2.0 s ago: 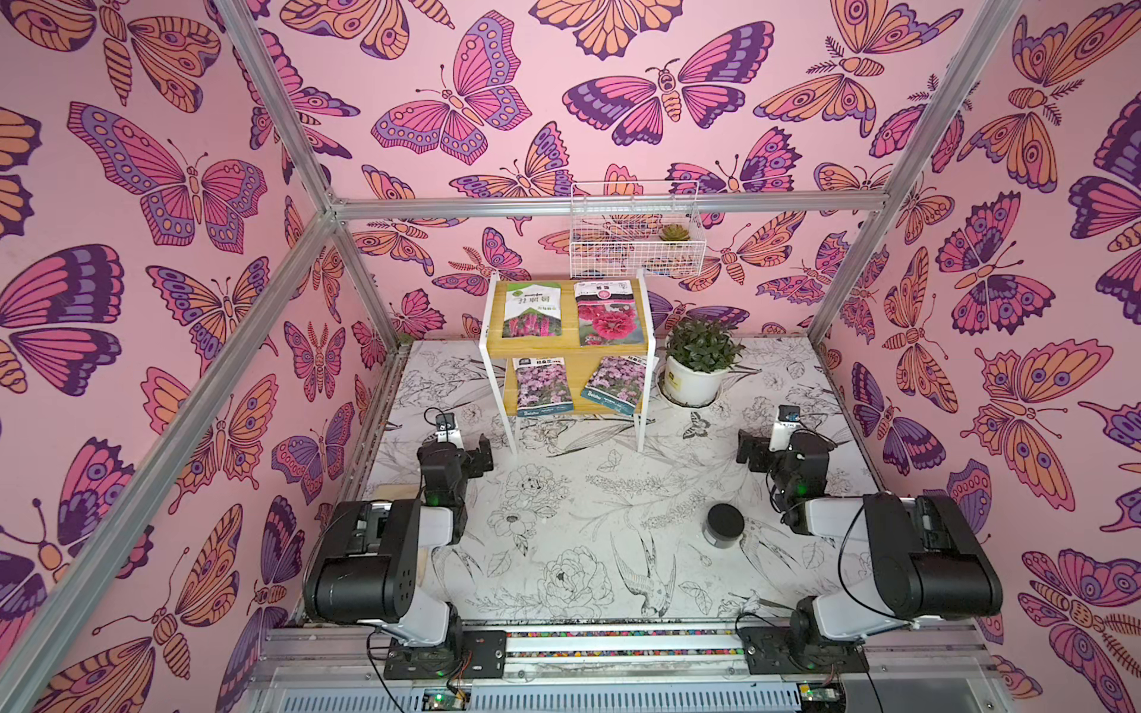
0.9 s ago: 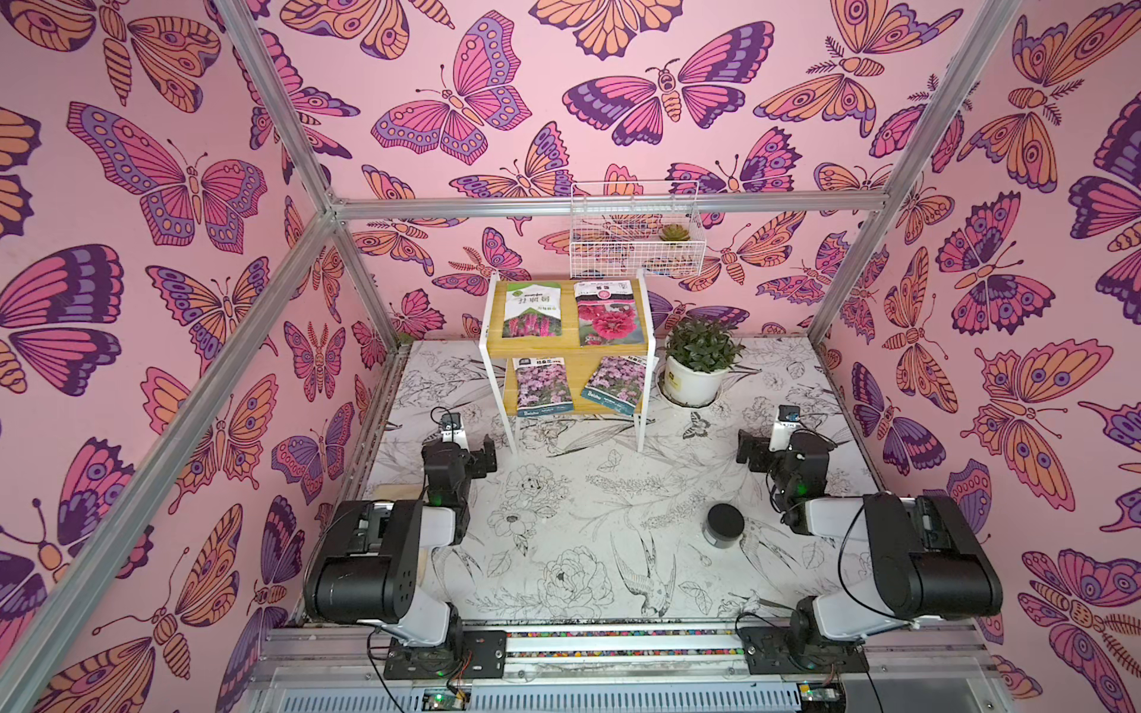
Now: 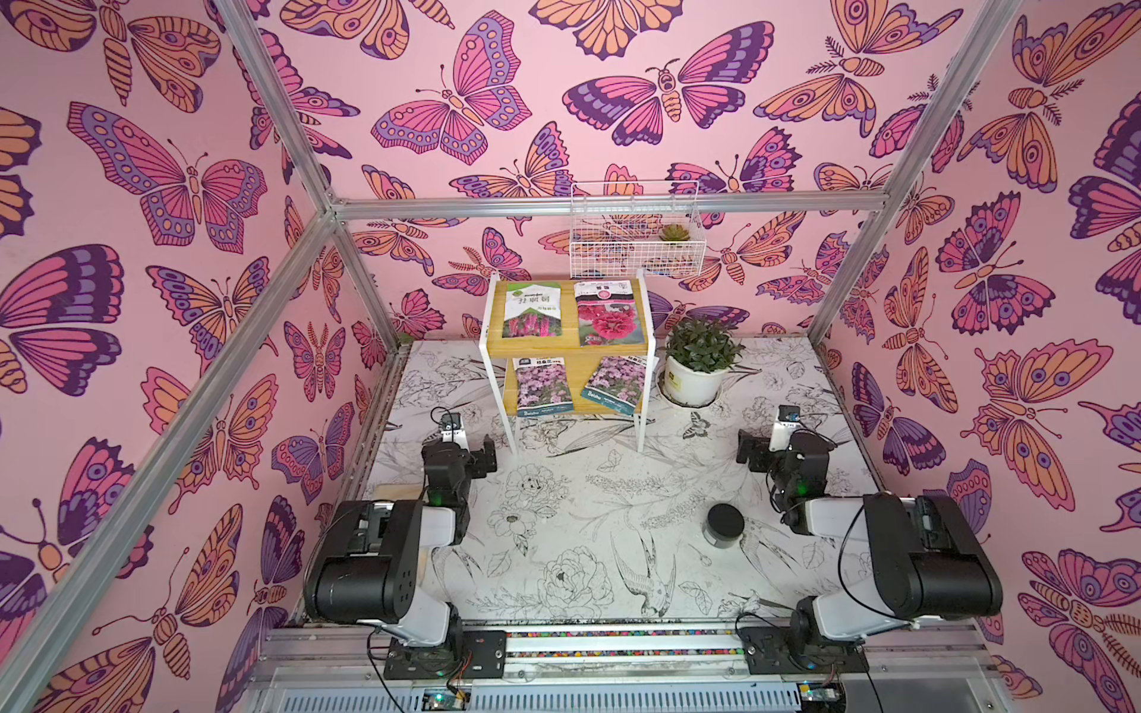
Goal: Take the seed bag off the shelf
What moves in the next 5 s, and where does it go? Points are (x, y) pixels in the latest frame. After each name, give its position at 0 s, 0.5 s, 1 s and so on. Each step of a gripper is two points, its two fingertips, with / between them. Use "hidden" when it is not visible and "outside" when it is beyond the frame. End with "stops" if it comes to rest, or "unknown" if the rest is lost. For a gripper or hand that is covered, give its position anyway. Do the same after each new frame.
red flower seed bag: (608, 312) (608, 312) (608, 312) (608, 312) (608, 312) (608, 312) (608, 312) (607, 313) (604, 318) (592, 337) (567, 414)
robot's left gripper: (444, 440)/(487, 437) (441, 437)/(479, 433) (421, 417)/(453, 407) (482, 361)/(504, 355) (523, 346)/(539, 340) (517, 400)/(535, 396) (519, 416)/(537, 411) (519, 418)/(537, 413) (518, 418)/(537, 413) (515, 417)/(535, 412) (473, 395)/(492, 386)
robot's right gripper: (739, 433)/(782, 435) (739, 433)/(782, 435) (739, 433)/(782, 435) (748, 419)/(795, 424) (624, 363)/(675, 329) (561, 366)/(592, 319) (583, 361)/(611, 316) (581, 374)/(604, 333) (588, 362)/(601, 340) (597, 366)/(598, 365) (583, 439)/(583, 437)

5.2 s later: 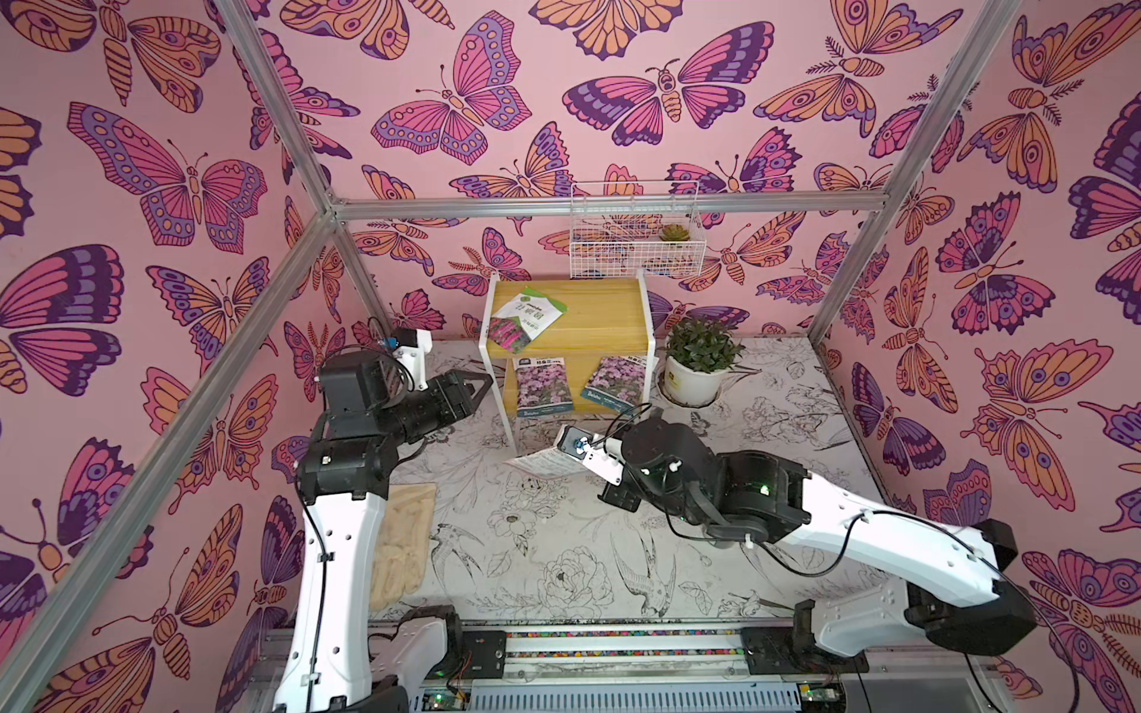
red flower seed bag: (554, 460) hidden (512, 503) stops
robot's left gripper: (474, 387)/(491, 379) (467, 401)/(484, 392) (436, 434)/(452, 419) (430, 436)/(445, 420) (432, 435)/(447, 419) (443, 442)/(453, 427) (446, 442)/(455, 428) (446, 440)/(455, 426) (447, 439)/(456, 426) (478, 430)/(487, 421) (480, 420)/(488, 412)
robot's right gripper: (587, 450)/(587, 448) (541, 474)/(542, 472) (512, 514)/(512, 512) (502, 556)/(512, 531) (501, 527)/(521, 471) (491, 388)/(509, 336) (509, 404)/(518, 358) (504, 398)/(514, 354) (486, 373)/(498, 329) (491, 374)/(501, 336) (508, 372)/(515, 346)

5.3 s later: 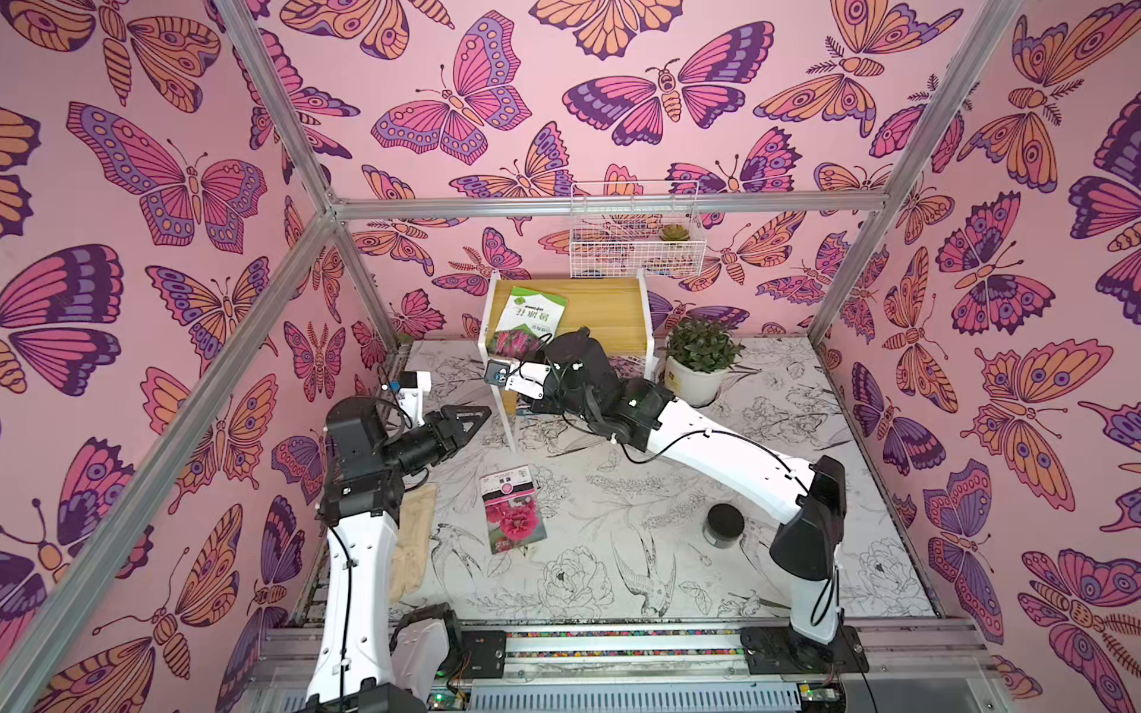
green and white seed bag: (526, 323) (526, 323) (528, 323) (530, 359) (531, 478) (568, 472) (582, 474) (590, 482) (581, 493) (578, 502) (594, 504)
robot's right gripper: (519, 376)/(525, 355) (521, 360)/(524, 351) (524, 360)/(524, 359) (531, 380)/(531, 379) (540, 477)/(541, 476) (574, 469)/(574, 468) (579, 490)/(579, 488) (586, 515)/(587, 514) (573, 529)/(574, 528) (573, 539)/(574, 537) (588, 541)/(588, 540)

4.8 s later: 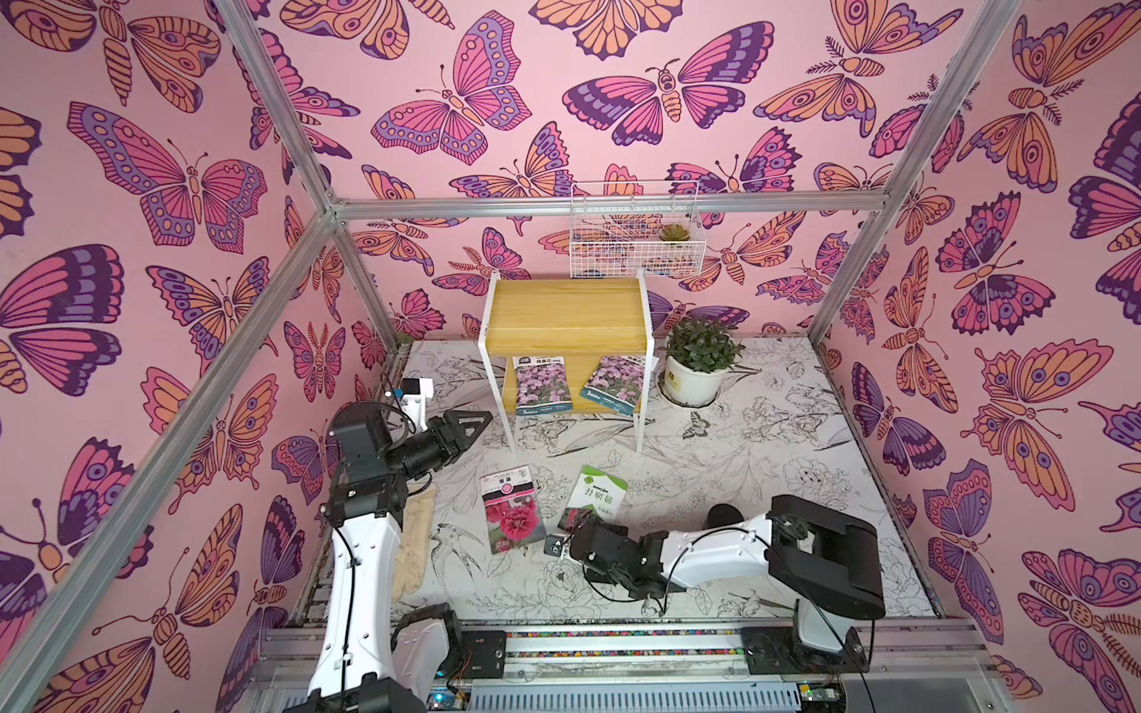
robot's right gripper: (587, 541)/(588, 539) (583, 557)/(589, 523) (530, 438)/(548, 400) (525, 454)/(528, 428) (518, 443)/(521, 423) (531, 418)/(533, 406) (534, 415)/(534, 413) (548, 449)/(555, 417) (582, 420)/(593, 391) (599, 415)/(607, 396) (599, 413)/(600, 412)

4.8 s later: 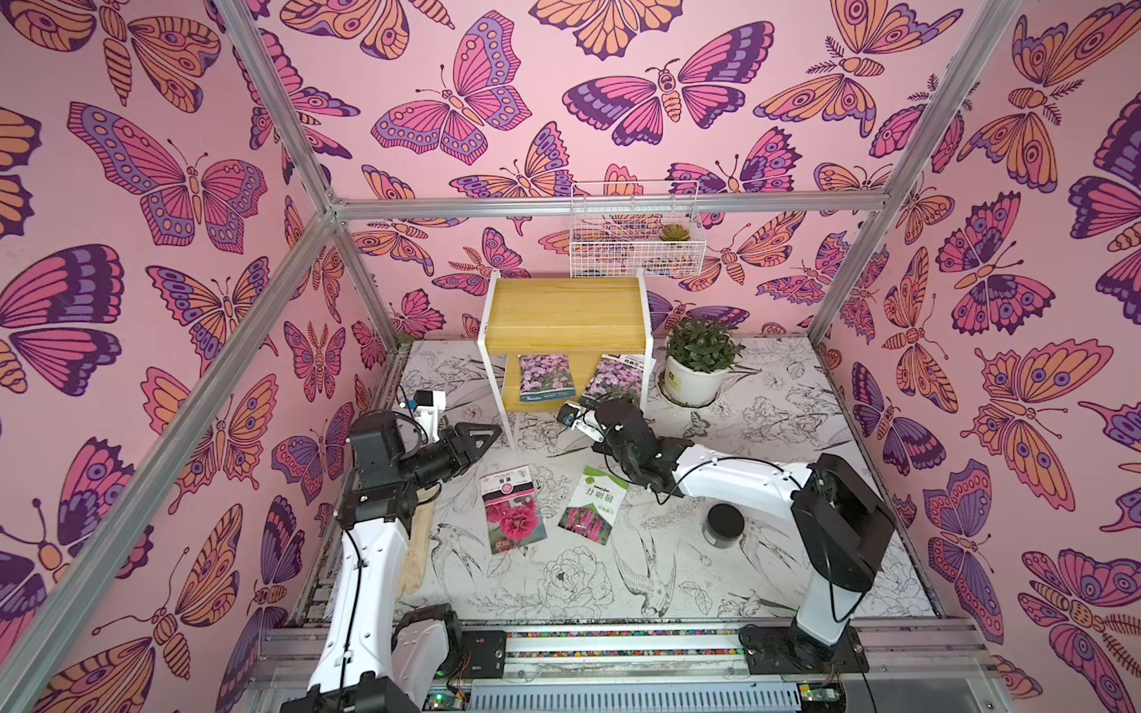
purple flower seed bag: (613, 383) (600, 410) (609, 478) (668, 491) (663, 509) (649, 517) (648, 527) (647, 536) stops
robot's left gripper: (491, 438)/(500, 429) (490, 437)/(499, 429) (491, 438)/(499, 429) (491, 438)/(499, 429) (494, 439)/(503, 430) (495, 440)/(504, 430) (495, 439)/(504, 430) (494, 439)/(504, 429) (498, 437)/(504, 430) (543, 485)/(563, 483) (565, 494)/(587, 496)
robot's right gripper: (600, 414)/(605, 404) (589, 433)/(589, 432) (611, 475)/(611, 474) (676, 490)/(677, 489) (665, 510)/(666, 509) (644, 528)/(645, 526) (637, 558)/(638, 556) (635, 572)/(636, 570) (626, 583)/(638, 557) (641, 549)/(656, 537) (652, 556)/(671, 551)

